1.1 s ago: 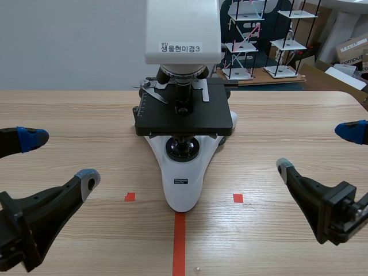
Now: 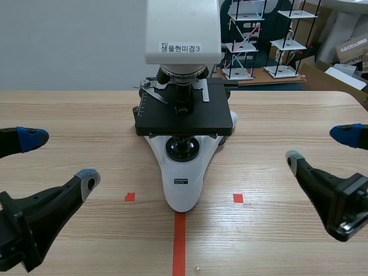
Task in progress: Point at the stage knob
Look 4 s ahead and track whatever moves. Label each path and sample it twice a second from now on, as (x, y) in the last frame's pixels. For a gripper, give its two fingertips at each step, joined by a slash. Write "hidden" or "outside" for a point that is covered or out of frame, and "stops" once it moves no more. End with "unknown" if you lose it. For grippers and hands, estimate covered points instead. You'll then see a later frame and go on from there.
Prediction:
right gripper: (331, 133)/(290, 153) (283, 142)/(273, 144) (260, 124)/(257, 123) (249, 121)/(246, 120) stops

